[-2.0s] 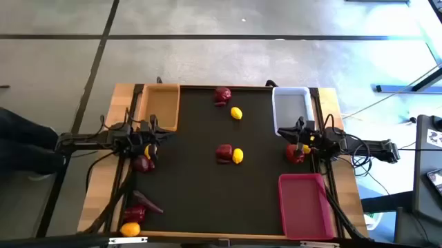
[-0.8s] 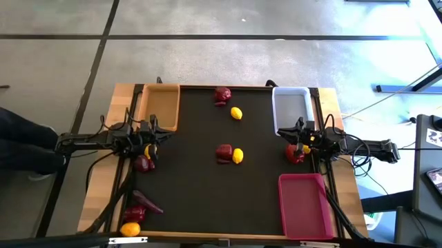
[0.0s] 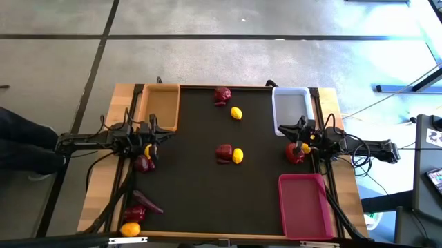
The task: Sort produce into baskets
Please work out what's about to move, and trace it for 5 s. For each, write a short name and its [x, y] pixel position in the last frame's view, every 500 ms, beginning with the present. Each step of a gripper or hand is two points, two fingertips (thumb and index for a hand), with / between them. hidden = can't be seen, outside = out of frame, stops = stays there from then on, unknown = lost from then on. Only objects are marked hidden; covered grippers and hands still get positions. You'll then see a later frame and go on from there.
left gripper: [174, 132]/[174, 134] [173, 125]/[173, 127] [175, 123]/[175, 125] [185, 121]/[184, 125] [193, 111]/[191, 119] [209, 112]/[209, 125] [226, 121]/[228, 135] [229, 130]/[229, 146] [226, 139]/[225, 157] [224, 143]/[222, 160] [224, 145]/[221, 159]
right gripper: [278, 126]/[278, 129] [282, 118]/[281, 121] [280, 121]/[279, 123] [278, 123]/[277, 126] [279, 122]/[277, 126] [280, 121]/[277, 127] [281, 118]/[276, 129] stops

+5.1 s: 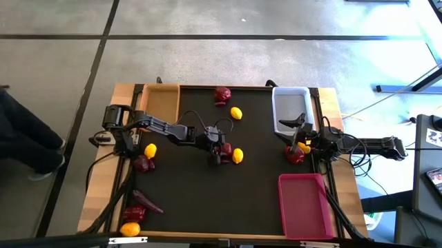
red apple: [223, 151] [215, 138] [207, 125] [178, 110] [168, 112] [167, 116] [167, 118] [167, 118] hidden hidden [167, 118]
left gripper: [224, 145]/[221, 158] [216, 132]/[214, 145] [209, 118]/[207, 132] [180, 104]/[181, 118] [168, 106]/[170, 120] [167, 110]/[169, 124] [167, 110]/[169, 126] [167, 109]/[169, 127] [172, 109]/[175, 127] [197, 113]/[196, 125] [210, 110]/[207, 121]

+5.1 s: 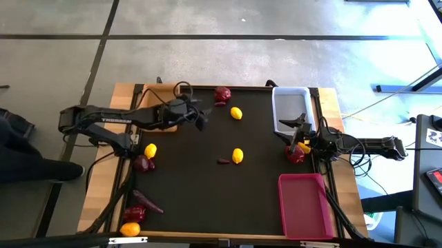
red apple: [222, 95] [222, 95] [222, 95] [222, 95] [222, 95] [222, 95] [222, 95] [222, 95] [222, 94] [222, 94] [214, 94]
left gripper: [212, 109]/[209, 121] [210, 103]/[208, 115] [215, 96]/[214, 109] [220, 90]/[221, 105] [220, 88]/[222, 103] [221, 87]/[223, 103] [221, 87]/[224, 102] [219, 87]/[225, 101] [219, 87]/[225, 101] [219, 87]/[225, 101] [211, 87]/[216, 101]
human hand: outside outside outside outside [184, 244]/[183, 237] [187, 241]/[183, 233] [190, 235]/[185, 227] [193, 229]/[189, 222] [192, 230]/[189, 223] [193, 232]/[189, 225] outside

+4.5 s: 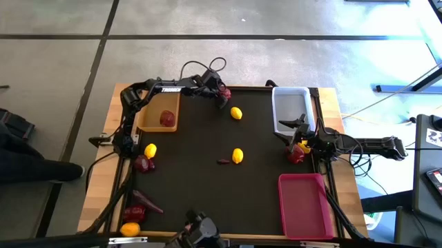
red apple: [222, 94] [214, 94] [201, 94] [181, 89] [171, 94] [164, 103] [163, 107] stops
left gripper: [219, 87]/[225, 101] [211, 87]/[216, 101] [199, 87]/[204, 101] [178, 83]/[183, 96] [168, 89]/[175, 101] [161, 97]/[169, 107] [159, 101]/[168, 112] [161, 97]/[173, 111] [167, 109]/[174, 124] [173, 122]/[174, 137] [173, 136]/[169, 153]

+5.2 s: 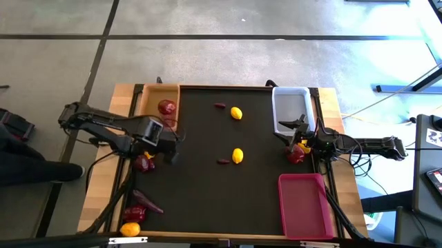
left gripper: [168, 144]/[164, 160] [155, 154]/[146, 169] [148, 157]/[138, 171] [147, 157]/[138, 170] [146, 157]/[138, 170] [147, 157]/[140, 169] [154, 152]/[147, 165] [158, 135]/[154, 148] [156, 115]/[157, 128] [153, 109]/[156, 122] [152, 112]/[156, 125]

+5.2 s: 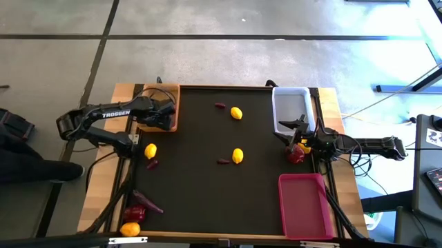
left gripper: [151, 114]/[155, 127] [151, 112]/[156, 128] [167, 110]/[170, 126] [184, 131]/[184, 147] [193, 154]/[187, 167] [200, 175]/[188, 185] [189, 193]/[175, 201] [165, 207]/[149, 217] [151, 213]/[134, 220] [147, 213]/[130, 219] [144, 211]/[127, 218]

